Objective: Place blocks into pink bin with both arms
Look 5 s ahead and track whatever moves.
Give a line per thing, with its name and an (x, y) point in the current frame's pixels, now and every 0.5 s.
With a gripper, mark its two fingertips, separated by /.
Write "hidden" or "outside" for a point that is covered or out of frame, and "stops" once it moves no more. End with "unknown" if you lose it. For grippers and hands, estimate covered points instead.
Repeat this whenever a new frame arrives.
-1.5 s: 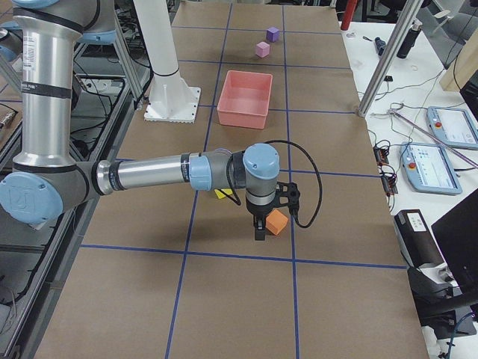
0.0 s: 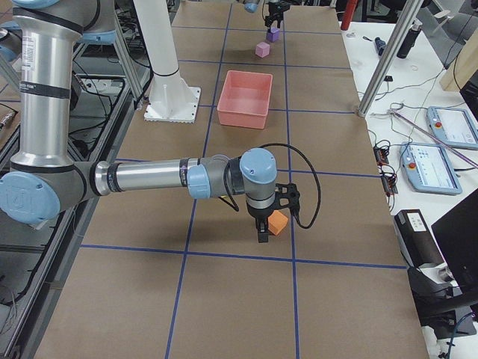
purple block: (273, 34) (276, 33) (279, 32) (276, 39) (268, 53) (258, 79) (249, 105) stops
orange block: (276, 222) (276, 222) (276, 222) (276, 222) (276, 222) (276, 222) (276, 222) (276, 222) (276, 222) (274, 200) (272, 171)
robot's left gripper: (278, 30)/(269, 34) (275, 33)/(267, 37) (277, 36)/(271, 38) (283, 32)/(280, 34) (272, 51)/(271, 52) (252, 78)/(251, 80) (245, 84)/(242, 87) (244, 85)/(242, 88) (244, 86)/(242, 89) (244, 85)/(241, 88) (249, 70)/(246, 73)
robot's right gripper: (261, 212)/(263, 238) (261, 214)/(263, 239) (261, 214)/(263, 239) (261, 213)/(263, 239) (262, 211)/(264, 236) (262, 207)/(265, 231) (266, 209)/(275, 231) (275, 207)/(287, 226) (269, 211)/(281, 229) (270, 213)/(278, 225) (276, 178)/(276, 191)

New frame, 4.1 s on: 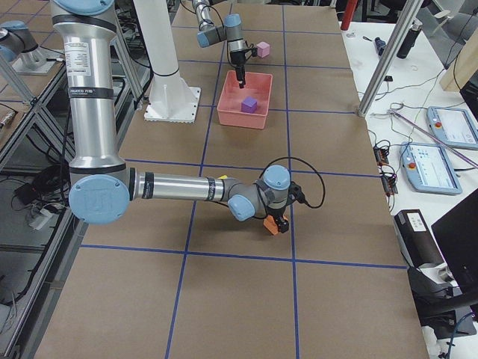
orange block: (276, 222) (274, 193) (272, 164) (264, 137) (252, 111) (240, 87) (237, 92) (233, 97) stops
robot's left gripper: (244, 86)/(242, 90) (244, 83)/(241, 86) (252, 64)/(248, 67) (264, 44)/(257, 48) (272, 37)/(264, 41) (277, 33)/(268, 37) (277, 32)/(270, 37) (277, 34)/(270, 39) (270, 41)/(262, 46) (266, 45)/(257, 50) (265, 47)/(257, 53)
robot's right gripper: (268, 212)/(280, 230) (271, 208)/(278, 221) (275, 167)/(274, 180) (264, 123)/(259, 134) (249, 95)/(243, 103) (242, 82)/(235, 90) (245, 85)/(237, 96) (256, 91)/(251, 105) (256, 103)/(254, 118) (257, 114)/(257, 129) (259, 126)/(261, 142)

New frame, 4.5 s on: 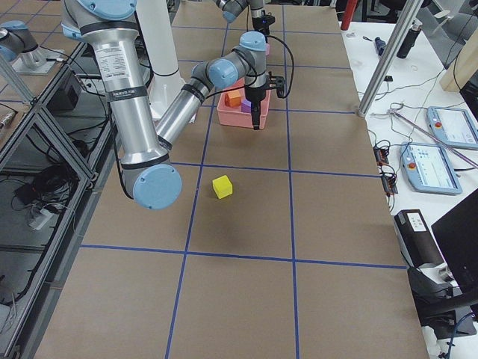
pink block: (262, 49) (262, 49) (262, 48) (261, 48) (255, 67) (248, 85) (246, 94) stops
yellow block: (222, 187) (222, 187) (222, 187) (222, 187) (222, 187) (222, 187) (222, 187) (222, 187) (222, 187) (225, 182) (233, 172)
robot's left gripper: (266, 45)/(257, 50) (265, 47)/(257, 53) (265, 51)/(259, 54) (264, 48)/(258, 52) (257, 58)/(253, 60) (247, 73)/(243, 76) stops
robot's right gripper: (257, 115)/(257, 130) (259, 127)/(261, 143) (257, 145)/(261, 163) (255, 177)/(260, 198) (255, 183)/(260, 204) (257, 176)/(260, 196) (245, 166)/(249, 185) (230, 171)/(234, 188) (222, 173)/(227, 191) (219, 177)/(225, 194) (221, 180)/(225, 190)

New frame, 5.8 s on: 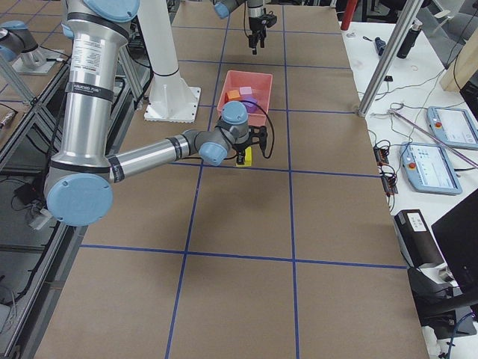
yellow block: (243, 156) (253, 119) (241, 103) (232, 103) (229, 109) stops
robot's left gripper: (262, 48)/(255, 55) (274, 20)/(265, 25) (278, 7)/(269, 12) (278, 6)/(269, 11) (279, 4)/(271, 9) outside outside outside outside outside outside
robot's right gripper: (243, 150)/(243, 161) (254, 114)/(251, 124) (244, 92)/(240, 100) (232, 92)/(226, 102) (243, 89)/(236, 101) (264, 96)/(261, 111) (278, 127)/(280, 144) (283, 167)/(290, 188) (269, 220)/(276, 247) (255, 250)/(258, 279) (253, 250)/(255, 278)

